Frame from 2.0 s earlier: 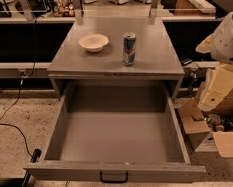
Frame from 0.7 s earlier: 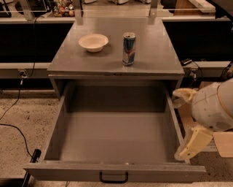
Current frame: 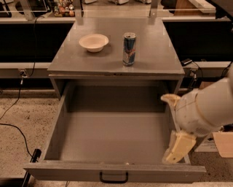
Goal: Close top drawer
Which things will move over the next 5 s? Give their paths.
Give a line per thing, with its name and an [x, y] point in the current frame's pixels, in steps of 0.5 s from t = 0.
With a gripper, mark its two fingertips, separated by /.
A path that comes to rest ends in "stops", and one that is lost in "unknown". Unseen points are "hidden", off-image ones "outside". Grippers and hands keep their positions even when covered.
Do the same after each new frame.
gray drawer with black handle: [115, 131] [115, 131] [115, 131] [115, 131] [115, 131] [115, 129] [115, 122] [116, 115] [116, 112] stops
white robot gripper with yellow fingers: [161, 98]/[166, 161] [164, 119]/[168, 179] [169, 133]/[179, 186] [161, 137]/[170, 186] [152, 137]/[159, 182] [147, 140]/[152, 173] [146, 144]/[149, 162] [143, 131]/[145, 147] [142, 128]/[143, 143] [140, 123]/[144, 147] [139, 110]/[148, 160]

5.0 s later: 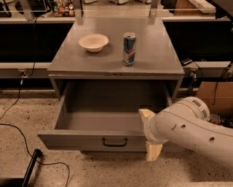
gray drawer with black handle: [115, 112] [115, 112] [115, 112] [115, 112] [115, 112] [115, 112] [115, 112] [115, 111] [115, 109] [116, 104] [116, 100]
white robot gripper with yellow fingers: [139, 110]/[148, 160] [142, 118]/[149, 165] [147, 140]/[149, 165] [148, 158]/[149, 163] [147, 158]/[148, 163] [143, 158]/[144, 163] [139, 157]/[140, 161] [135, 152]/[135, 156] [133, 148]/[133, 151] [132, 139]/[133, 143] [132, 132]/[132, 136]

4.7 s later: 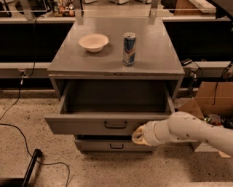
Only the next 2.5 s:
gray drawer with black handle: [116, 103] [116, 99] [116, 95] [116, 92] [116, 90] [116, 88]
white robot gripper with yellow fingers: [132, 136]/[133, 140] [132, 130]/[132, 134] [131, 125]/[131, 128] [131, 120]/[131, 123] [130, 117]/[130, 119] [130, 113]/[130, 116]

